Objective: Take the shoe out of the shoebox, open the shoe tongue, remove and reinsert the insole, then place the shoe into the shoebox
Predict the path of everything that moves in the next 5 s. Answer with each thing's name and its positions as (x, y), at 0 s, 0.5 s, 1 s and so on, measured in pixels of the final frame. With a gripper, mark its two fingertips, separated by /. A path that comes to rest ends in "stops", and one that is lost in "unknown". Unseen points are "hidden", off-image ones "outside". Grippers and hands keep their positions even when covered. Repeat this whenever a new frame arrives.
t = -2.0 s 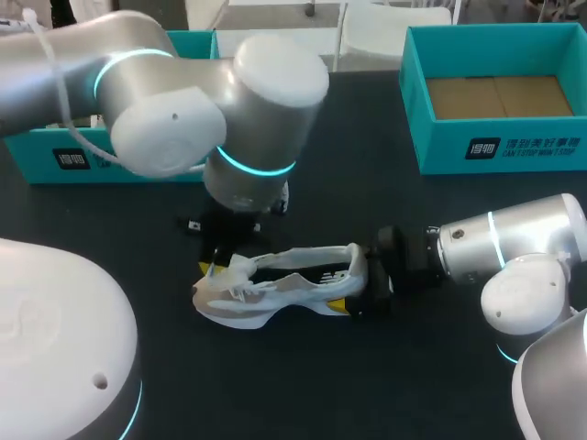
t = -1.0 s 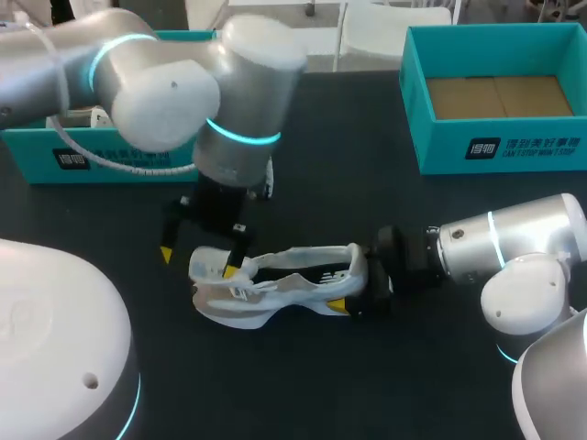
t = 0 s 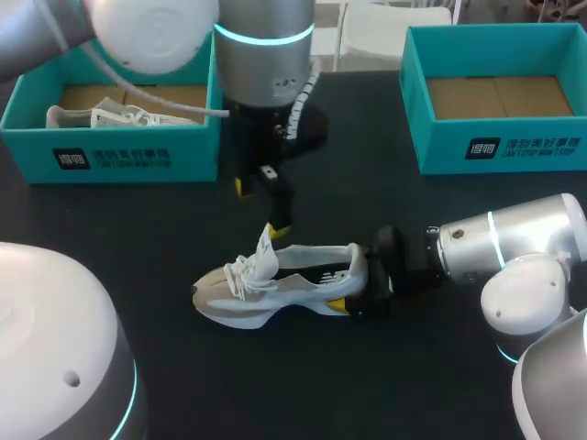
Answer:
robot's left gripper: (246, 200)/(274, 237) (287, 215)/(288, 235) (287, 230)/(287, 230) (299, 261)/(299, 262) (310, 285)/(310, 286) (315, 281)/(314, 281) (313, 286)/(313, 286) (309, 293)/(309, 294) (318, 290)/(316, 298) (318, 292)/(318, 294) (315, 281)/(315, 282)

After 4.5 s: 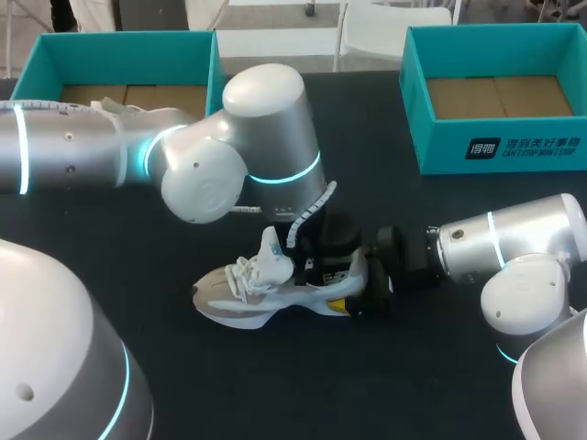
blue and black insole: (284, 283) (285, 279) (286, 274) (290, 267) (298, 257) (309, 256) (315, 258) stops
robot's left gripper: (318, 292)/(318, 294) (315, 281)/(315, 282) (306, 272)/(306, 273) (294, 257)/(293, 258) (306, 241)/(306, 242) (332, 245)/(332, 246) (330, 247)/(327, 261) (323, 237)/(321, 259) (326, 224)/(322, 274) (325, 221)/(323, 271) (334, 221)/(336, 272)

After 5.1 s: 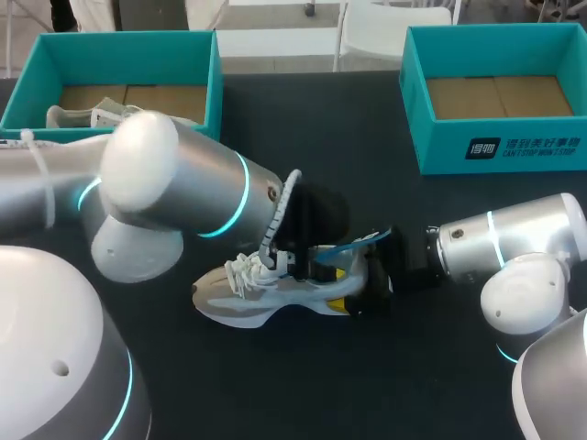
blue and black insole: (315, 258) (314, 255) (314, 253) (322, 241) (332, 227) (344, 192) (317, 157) (305, 152) (290, 133) (264, 159) (274, 155)
robot's left gripper: (337, 221)/(340, 273) (342, 223)/(348, 271) (343, 235)/(345, 252) (349, 233)/(350, 236) (366, 217)/(366, 220) (380, 176)/(380, 179) (346, 132)/(346, 134) (328, 132)/(328, 134) (306, 96)/(305, 97) (278, 105)/(277, 104) (280, 106)/(280, 105)

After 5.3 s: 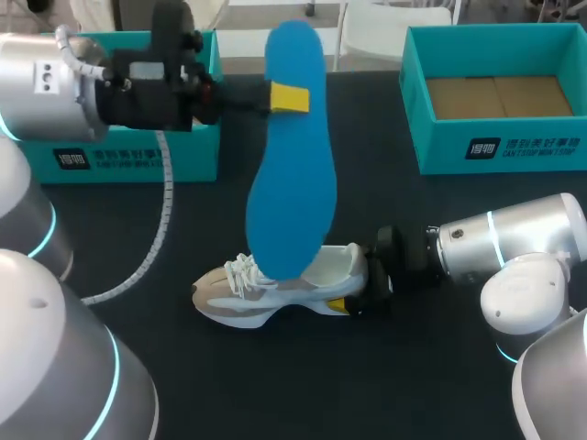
blue and black insole: (292, 157) (299, 146) (301, 146) stops
robot's left gripper: (308, 105)/(308, 104) (314, 92)/(313, 91) (319, 94)/(319, 93) stops
robot's right gripper: (328, 308)/(330, 272) (328, 308)/(330, 272) (328, 308)/(330, 272) (328, 308)/(330, 272) (329, 311)/(332, 271) (336, 309)/(342, 269) (340, 296)/(350, 259) (341, 296)/(354, 261) (341, 286)/(353, 247) (337, 283)/(347, 242) (333, 283)/(345, 243)

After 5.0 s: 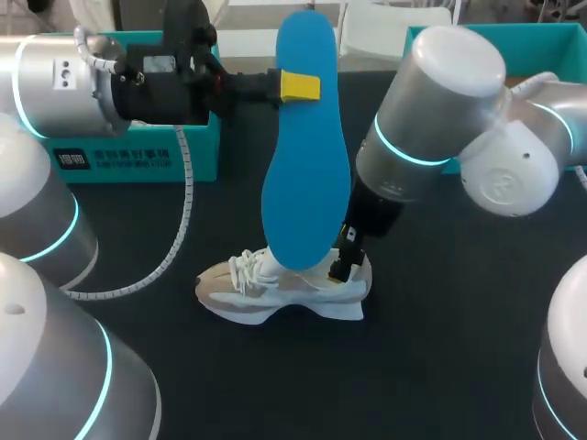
white and beige sneaker: (284, 285) (284, 285) (284, 285) (284, 284) (281, 275) (280, 259) (286, 256) (296, 263) (307, 268) stops
robot's right gripper: (333, 283)/(345, 243) (331, 275)/(345, 235) (315, 271)/(324, 233) (307, 279)/(311, 263) (309, 275)/(310, 274) (310, 263)/(311, 262) (311, 266)/(313, 266) (323, 283)/(325, 283) (333, 298)/(334, 298) (335, 301)/(337, 301) (310, 302)/(342, 311)

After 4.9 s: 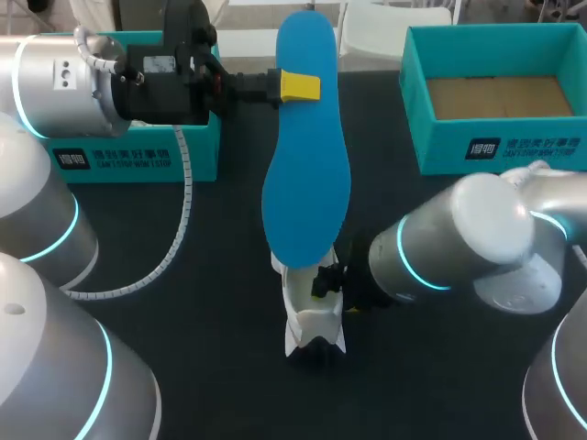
robot's right gripper: (316, 300)/(342, 308) (314, 298)/(355, 311) (310, 284)/(347, 300) (317, 283)/(355, 300) (336, 245)/(373, 267) (356, 233)/(397, 260) (361, 216)/(403, 241) (361, 177)/(396, 203) (365, 171)/(393, 200) (379, 132)/(397, 172) (390, 117)/(402, 159)

